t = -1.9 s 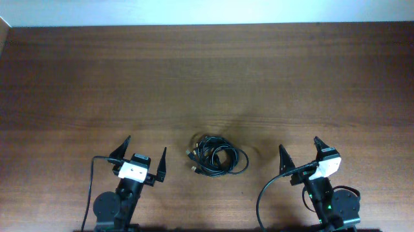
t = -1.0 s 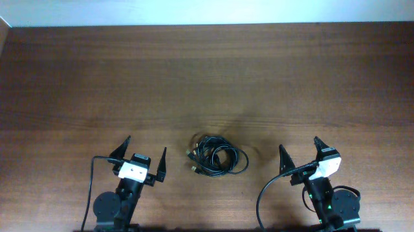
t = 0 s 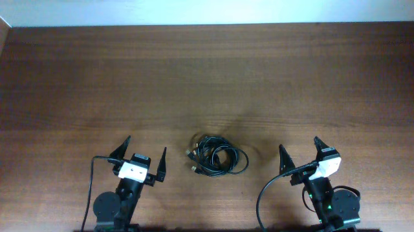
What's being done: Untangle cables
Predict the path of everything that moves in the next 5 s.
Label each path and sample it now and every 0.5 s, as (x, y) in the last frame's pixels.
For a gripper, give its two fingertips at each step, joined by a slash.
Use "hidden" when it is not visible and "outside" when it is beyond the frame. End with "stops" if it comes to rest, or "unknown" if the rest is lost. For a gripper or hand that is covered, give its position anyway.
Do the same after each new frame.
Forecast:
robot's left gripper: (131, 137)/(165, 148) (131, 137)/(165, 148) (131, 140)/(165, 150) (127, 134)/(163, 145) (140, 125)/(172, 137) (178, 126)/(204, 143) (186, 130)/(210, 146) (192, 138)/(215, 154) (191, 145)/(213, 159) (197, 146)/(209, 154) (205, 146)/(209, 149)

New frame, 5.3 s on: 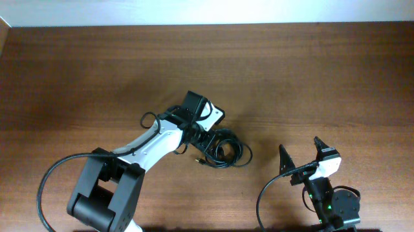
tangled black cable bundle: (222, 148) (223, 140) (223, 125) (227, 128) (224, 124) (231, 117) (241, 99) (243, 86) (249, 90) (263, 102) (277, 114)
robot's left gripper: (211, 139)/(211, 139) (210, 129)/(210, 129) (205, 116)/(205, 116) (210, 118)/(210, 118) (206, 115)/(206, 115) (212, 110)/(212, 110) (218, 92)/(218, 92) (220, 88)/(220, 88) (231, 98)/(231, 98) (248, 113)/(248, 113) (259, 125)/(259, 125)
robot's right gripper: (282, 145)/(313, 138) (282, 145)/(313, 138) (282, 145)/(313, 138) (281, 145)/(313, 138) (279, 147)/(309, 137) (281, 148)/(312, 137) (280, 146)/(311, 136) (279, 146)/(310, 136) (281, 143)/(307, 131) (273, 150)/(295, 131) (269, 149)/(290, 130)

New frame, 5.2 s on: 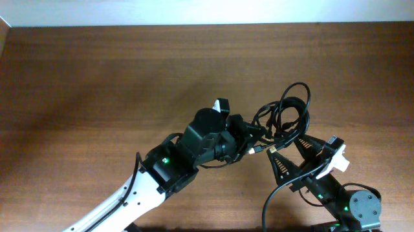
tangled black cable bundle: (282, 119) (276, 115) (258, 107) (237, 94) (230, 95) (232, 95) (236, 94) (232, 95) (227, 93) (225, 95) (224, 95)
robot's left gripper: (264, 130)/(264, 130) (262, 126)/(262, 126) (245, 110)/(245, 110) (219, 91)/(219, 91) (212, 87)/(212, 87) (218, 87)/(218, 87) (225, 87)/(225, 87) (218, 87)/(218, 87) (211, 85)/(211, 85) stops
robot's right gripper: (270, 149)/(289, 131) (280, 140)/(281, 139) (280, 139)/(280, 139) (279, 140)/(279, 140) (272, 146)/(286, 134) (271, 146)/(288, 134) (270, 145)/(288, 138) (273, 146)/(293, 141) (267, 144)/(291, 138) (262, 142)/(288, 137) (262, 145)/(287, 140)

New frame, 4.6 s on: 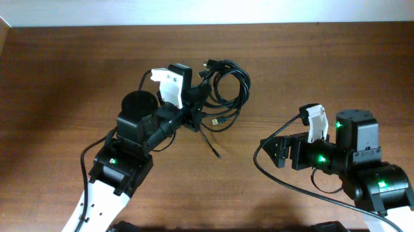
tangled black cable bundle: (225, 95) (223, 95) (218, 93) (218, 93) (218, 92) (229, 98) (246, 105) (256, 106) (250, 105) (248, 105) (246, 106)
robot's left gripper: (209, 87)/(209, 87) (207, 86)/(207, 86) (203, 84)/(203, 84) (203, 84)/(203, 84) (203, 84)/(203, 84) (215, 90)/(215, 90) (236, 97)/(236, 97) (237, 96)/(237, 96) (234, 94)/(234, 94) stops
robot's right gripper: (262, 142)/(288, 137) (262, 145)/(287, 140) (262, 144)/(287, 139) (262, 144)/(287, 139) (262, 141)/(287, 135) (258, 127)/(281, 111) (262, 121)/(280, 109) (262, 118)/(278, 108) (268, 112)/(280, 106) (273, 108)/(273, 108) (272, 109)/(273, 109)

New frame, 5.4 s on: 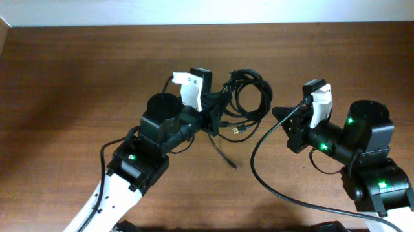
tangled black cable bundle: (245, 106) (247, 106) (249, 106) (250, 107) (249, 106) (243, 104) (236, 100) (235, 92) (241, 89) (250, 90) (256, 90)
robot's left gripper: (230, 94)/(230, 94) (229, 93)/(229, 93) (234, 95)/(234, 95) (236, 97)/(236, 97) (234, 95)/(234, 95) (220, 85)/(220, 85) (200, 89)/(200, 89) (204, 81)/(204, 81) (223, 82)/(223, 82) (230, 83)/(230, 83) (237, 84)/(237, 84)
robot's right gripper: (274, 110)/(274, 110) (267, 113)/(278, 106) (269, 110)/(274, 107) (271, 109)/(273, 107) (271, 109)/(271, 109) (274, 117)/(274, 117) (275, 119)/(275, 119) (267, 126)/(285, 111) (271, 117)/(292, 106) (266, 116)/(284, 107) (266, 117)/(275, 111)

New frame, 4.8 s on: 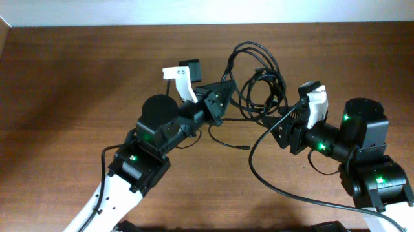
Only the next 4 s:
tangled black cable bundle: (255, 90) (257, 90) (258, 90) (258, 90) (258, 90) (254, 92) (245, 97) (237, 102) (223, 99)
robot's left gripper: (234, 83)/(234, 83) (237, 84)/(237, 84) (237, 84)/(237, 84) (240, 87)/(240, 87) (242, 89)/(242, 89) (239, 86)/(239, 86) (220, 88)/(220, 88) (208, 97)/(208, 97) (205, 86)/(205, 86)
robot's right gripper: (264, 118)/(277, 110) (270, 113)/(271, 112) (269, 114)/(270, 114) (267, 115)/(271, 113) (266, 114)/(270, 112) (265, 115)/(265, 115) (268, 119)/(268, 119) (268, 123)/(274, 117) (267, 125)/(277, 114)

